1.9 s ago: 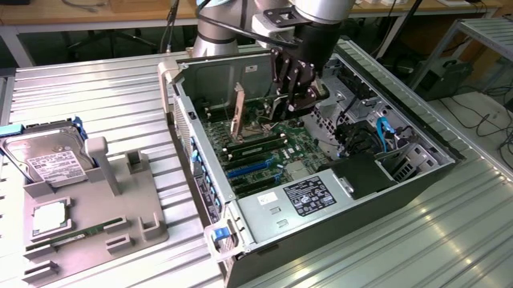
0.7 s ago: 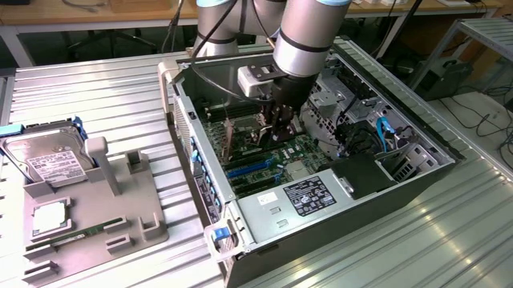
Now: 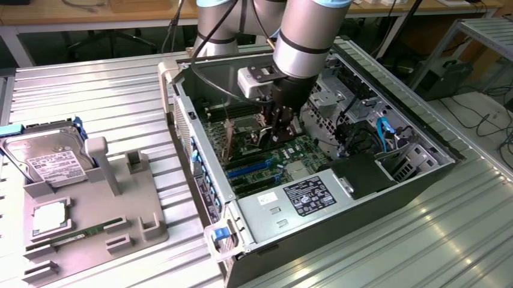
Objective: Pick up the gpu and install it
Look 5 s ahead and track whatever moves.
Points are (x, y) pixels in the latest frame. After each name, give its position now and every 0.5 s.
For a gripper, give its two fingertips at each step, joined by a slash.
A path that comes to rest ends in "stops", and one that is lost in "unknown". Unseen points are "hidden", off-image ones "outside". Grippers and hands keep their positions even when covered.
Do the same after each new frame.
small graphics card with metal bracket: (256, 137) (256, 139) (255, 141) (254, 143) (253, 146) (252, 148) (252, 148) (251, 149) (250, 151) (248, 153) (246, 155)
gripper: (268, 137)/(272, 144) (269, 139)/(273, 145) (269, 141)/(273, 147) (268, 143)/(272, 149) (266, 146)/(270, 152) (265, 147)/(268, 154) (264, 148)/(267, 154) (266, 148)/(269, 155) (265, 150)/(269, 156) (262, 153)/(266, 160) (259, 155)/(262, 162)

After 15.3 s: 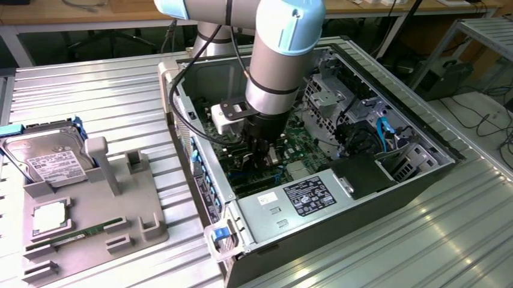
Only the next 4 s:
gripper: (251, 164)/(254, 171) (251, 164)/(254, 171) (250, 162)/(255, 172) (251, 159)/(256, 169) (253, 153)/(258, 163) (255, 144)/(260, 154) (256, 140)/(261, 150) (258, 144)/(259, 146) (259, 145)/(259, 145)

